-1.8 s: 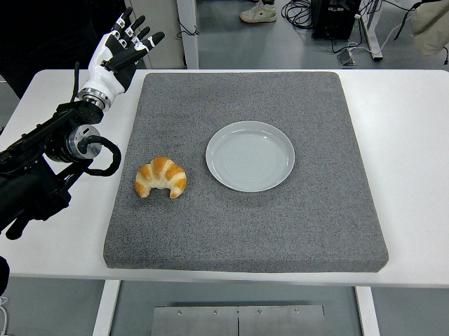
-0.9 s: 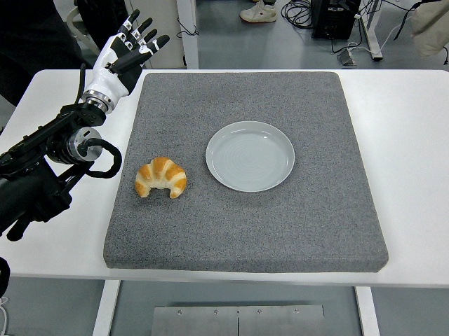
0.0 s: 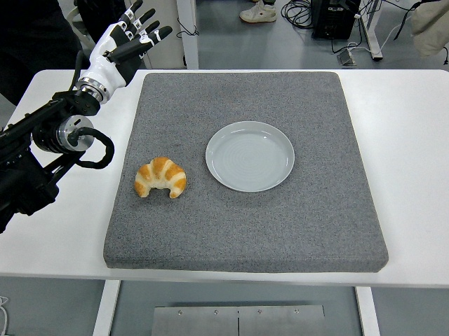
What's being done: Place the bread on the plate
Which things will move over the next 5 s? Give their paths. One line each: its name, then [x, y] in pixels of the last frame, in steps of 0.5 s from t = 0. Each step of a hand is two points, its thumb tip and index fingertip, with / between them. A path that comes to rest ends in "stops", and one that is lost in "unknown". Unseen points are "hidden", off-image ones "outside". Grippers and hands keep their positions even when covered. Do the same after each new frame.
croissant: [161, 176] [161, 176] [161, 176] [161, 176] [161, 176] [161, 176] [161, 176] [161, 176] [161, 176] [162, 175] [156, 157]
black and white robot hand: [170, 29]/[141, 1] [181, 44]/[155, 0] [161, 103]/[165, 46] [150, 159]/[173, 94] [152, 190]/[175, 127] [160, 192]/[177, 131] [169, 192]/[182, 133] [170, 191]/[185, 138] [170, 190]/[186, 149] [169, 186]/[182, 163] [163, 168]/[177, 146]

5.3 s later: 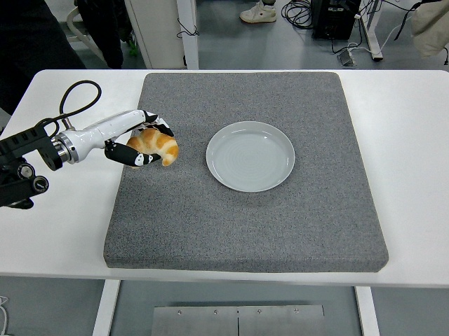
croissant: [152, 146] [132, 94] [149, 49] [199, 67] [238, 101] [245, 139] [246, 154] [247, 157] [250, 157] [248, 155] [248, 152]
black and white robot hand: [160, 157]/[173, 135] [141, 106]/[155, 82] [158, 63]/[173, 38] [206, 80]/[223, 57] [244, 113]/[261, 93] [250, 149]/[267, 131] [252, 165]/[268, 146] [253, 168]/[269, 150] [256, 168]/[271, 150] [254, 166]/[269, 147] [254, 163]/[273, 128]

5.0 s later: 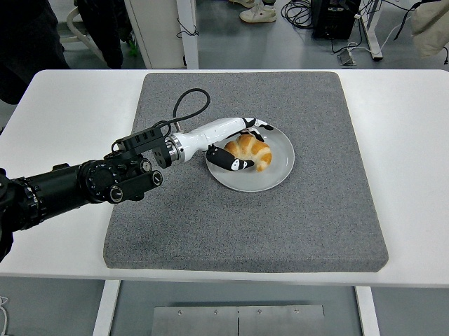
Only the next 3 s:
black and white robot hand: [254, 163]/[273, 128] [251, 172]/[271, 117] [253, 135]/[262, 72] [230, 69]/[213, 10] [198, 40]/[171, 2] [172, 40]/[139, 10] [166, 44]/[135, 18]

